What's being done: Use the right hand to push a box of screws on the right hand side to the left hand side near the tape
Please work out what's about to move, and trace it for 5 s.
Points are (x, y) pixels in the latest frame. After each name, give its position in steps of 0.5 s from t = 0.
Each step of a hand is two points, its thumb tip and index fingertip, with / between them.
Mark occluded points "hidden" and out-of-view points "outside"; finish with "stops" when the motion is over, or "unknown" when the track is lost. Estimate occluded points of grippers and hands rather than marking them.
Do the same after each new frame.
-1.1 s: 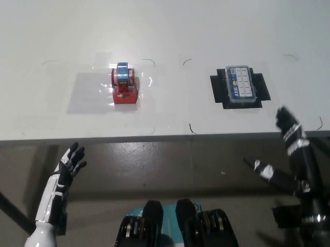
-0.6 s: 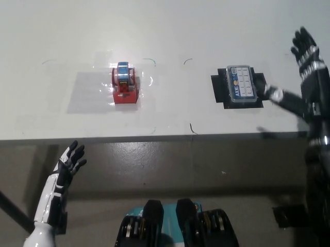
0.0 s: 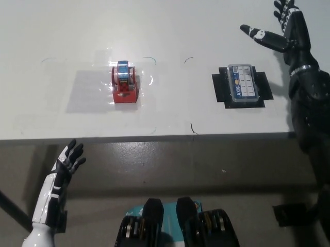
clear plastic box of screws: (242, 84) (242, 84) (242, 84) (240, 84) (232, 84) (220, 86) (199, 89) (179, 93) (162, 99) (151, 101) (142, 103)
red tape dispenser: (123, 83) (123, 83) (123, 83) (123, 83) (123, 83) (123, 83) (123, 83) (123, 83) (123, 83) (120, 83) (114, 83)
left robot hand: (74, 140)/(81, 145) (74, 138)/(82, 142) (72, 136)/(80, 140) (73, 134)/(81, 138) (73, 130)/(81, 135) (72, 126)/(80, 131) (72, 122)/(80, 127) (71, 122)/(80, 127) (70, 122)/(78, 126) (69, 121)/(77, 125) (67, 120)/(76, 125)
right robot hand: (242, 27)/(281, 0) (240, 40)/(274, 8) (242, 64)/(275, 37) (234, 79)/(265, 54) (223, 82)/(248, 55) (204, 77)/(235, 57) (184, 79)/(214, 59) (163, 84)/(193, 63) (146, 87)/(175, 68) (143, 82)/(170, 71) (145, 73)/(170, 75)

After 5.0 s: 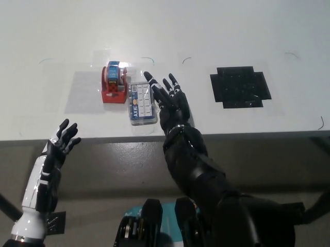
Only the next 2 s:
right robot hand: (145, 73)/(170, 75) (149, 63)/(181, 51) (207, 62)/(246, 41) (269, 126)/(308, 93) (267, 187)/(301, 139)

